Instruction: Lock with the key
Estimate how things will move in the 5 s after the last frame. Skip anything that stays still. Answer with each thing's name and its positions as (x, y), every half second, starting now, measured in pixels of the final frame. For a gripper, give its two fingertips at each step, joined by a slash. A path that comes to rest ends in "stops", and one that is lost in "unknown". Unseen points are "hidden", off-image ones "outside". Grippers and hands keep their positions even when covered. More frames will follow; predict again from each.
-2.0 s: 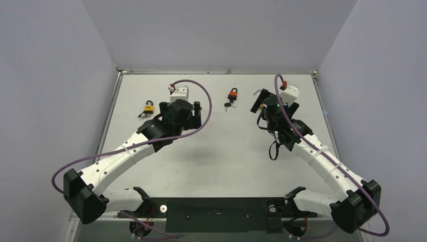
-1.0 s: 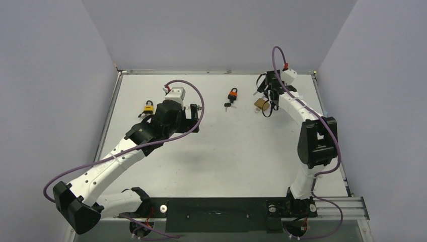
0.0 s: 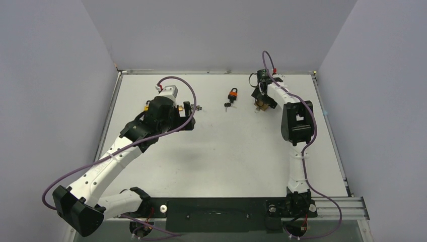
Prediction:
large brass padlock: (261, 102) (261, 104) (257, 110) (248, 121) (237, 122) (228, 129) (227, 132) (226, 133) (226, 134) (222, 128) (213, 113)
small silver key with ring: (258, 110) (258, 111) (257, 119) (251, 132) (242, 134) (238, 140) (237, 144) (237, 145) (237, 146) (230, 140) (220, 131)
robot's left gripper: (172, 121)/(194, 121) (174, 122)/(195, 121) (181, 122)/(200, 121) (200, 120)/(216, 121) (208, 115)/(219, 117) (213, 118)/(218, 119) (213, 121)/(215, 121) (213, 125)/(214, 125) (215, 127)/(216, 127) (216, 124)/(216, 124) (209, 106)/(210, 106)
robot's right gripper: (258, 100)/(272, 107) (258, 103)/(267, 107) (256, 116)/(268, 120) (247, 124)/(259, 127) (234, 124)/(245, 124) (228, 132)/(238, 129) (227, 137)/(236, 132) (226, 139)/(235, 133) (226, 138)/(235, 132) (225, 134)/(236, 128) (226, 107)/(243, 98)

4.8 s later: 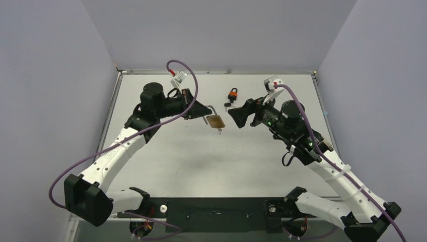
large brass padlock: (213, 119) (212, 101) (211, 90) (212, 87) (213, 87) (214, 91) (218, 103) (222, 114) (222, 118) (222, 121) (222, 123)
robot's left gripper: (211, 111)/(212, 111) (205, 93)/(206, 93) (203, 81)/(203, 81) (202, 79)/(203, 79) (203, 77)/(203, 77) (202, 77)/(202, 76) (203, 94)/(207, 97) (206, 106)/(208, 110) (206, 111)/(207, 114) (205, 115)/(205, 116) (205, 117)/(205, 119)
robot's right gripper: (228, 110)/(246, 103) (214, 101)/(228, 90) (208, 98)/(217, 88) (209, 97)/(214, 89) (209, 95)/(214, 89) (212, 94)/(213, 91) (218, 106)/(219, 103) (222, 122)/(222, 119) (222, 126)/(223, 123) stops

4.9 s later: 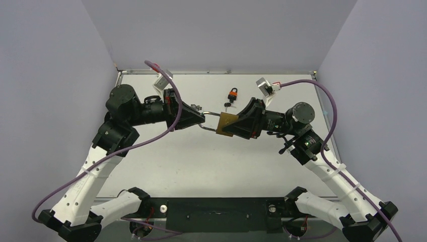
large brass padlock: (222, 124) (222, 123) (221, 122) (220, 115) (220, 111) (218, 110) (218, 109) (216, 107) (214, 105) stops
robot's left gripper: (205, 117)/(205, 118) (206, 116)/(207, 118) (209, 112)/(210, 114) (207, 108)/(208, 109) (209, 107)/(210, 109) (207, 109)/(209, 110) (209, 109)/(211, 110) (208, 107)/(210, 107) (206, 104)/(208, 105) stops
robot's right gripper: (222, 128)/(222, 124) (222, 128)/(221, 125) (220, 126)/(220, 123) (217, 118)/(218, 115) (217, 112)/(218, 109) (214, 112)/(216, 110) (214, 112)/(217, 109) (212, 110)/(216, 107) (209, 107)/(212, 105) (207, 103)/(211, 101) (206, 106)/(209, 104)

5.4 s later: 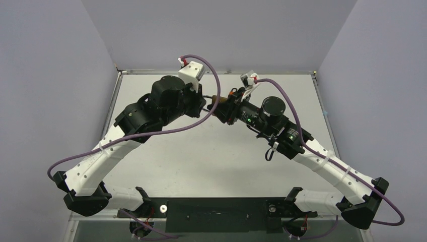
large brass padlock: (216, 104) (217, 104) (214, 100) (210, 107) (212, 103) (213, 98) (215, 94) (216, 95) (217, 96) stops
small silver key with ring: hidden hidden hidden hidden hidden hidden (227, 103) (230, 104) (230, 106) (229, 109) (228, 115)
robot's left gripper: (205, 102)/(208, 103) (206, 101)/(209, 102) (205, 98)/(208, 99) (196, 104)/(199, 105) (211, 108)/(213, 109) (206, 98)/(208, 98) (205, 82)/(206, 83) stops
robot's right gripper: (206, 107)/(209, 105) (206, 106)/(209, 104) (203, 103)/(206, 100) (201, 108)/(204, 106) (211, 114)/(216, 110) (224, 113)/(225, 106) (228, 116)/(229, 107) (228, 114)/(230, 105) (227, 109)/(230, 102) (226, 107)/(227, 104) (229, 112)/(229, 110)

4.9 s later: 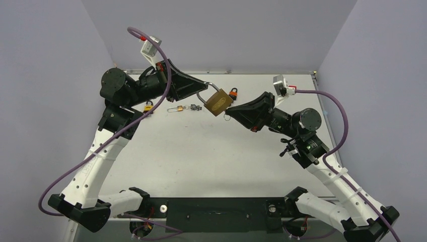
large brass padlock: (216, 100) (212, 94) (233, 132) (255, 148) (266, 148) (261, 148) stops
small silver key with ring: (228, 113) (228, 122) (254, 136) hidden hidden (279, 155) (279, 155) (279, 155) (279, 155) hidden hidden
robot's left gripper: (206, 82)/(206, 83) (202, 77)/(202, 77) (230, 126)/(232, 126) (255, 138)/(257, 138) (267, 140)/(269, 140) (260, 133)/(272, 135) (225, 112)/(236, 112) (192, 112)/(203, 110) (189, 117)/(200, 115) (188, 117)/(199, 115) (186, 116)/(196, 113)
robot's right gripper: (228, 110)/(228, 108) (230, 121)/(231, 120) (253, 136)/(254, 136) (276, 147)/(278, 148) (280, 152)/(283, 154) (277, 139)/(287, 147) (258, 120)/(270, 126) (237, 91)/(248, 95) (228, 90)/(239, 93) (229, 95)/(238, 98) (229, 98)/(237, 100)

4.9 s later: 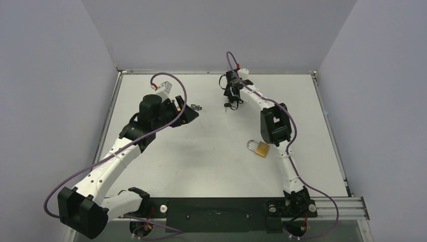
orange and black padlock: (233, 95) (234, 97) (235, 104) (227, 116) (220, 131) (219, 134) (219, 135) (217, 124) (218, 102) (218, 96) (219, 94)
black-headed keys: (230, 105) (236, 107) (240, 119) (238, 132) (235, 146) (235, 149) (234, 151) (230, 133) (232, 112) hidden hidden
robot's left gripper: (187, 117)/(197, 114) (186, 114)/(196, 111) (190, 110)/(200, 109) (199, 110)/(204, 114) (207, 119)/(208, 124) (212, 128)/(212, 132) (212, 130)/(212, 131) (209, 117)/(210, 118) (206, 94)/(207, 95) (207, 89)/(208, 89) (207, 88)/(208, 88)
robot's right gripper: (229, 96)/(237, 98) (231, 94)/(239, 95) (233, 106)/(241, 106) (227, 121)/(231, 118) (224, 139)/(224, 132) (221, 142)/(222, 135) (222, 141)/(223, 135) (225, 125)/(232, 116) (230, 110)/(235, 97) (227, 99)/(233, 82) (218, 101)/(222, 88)

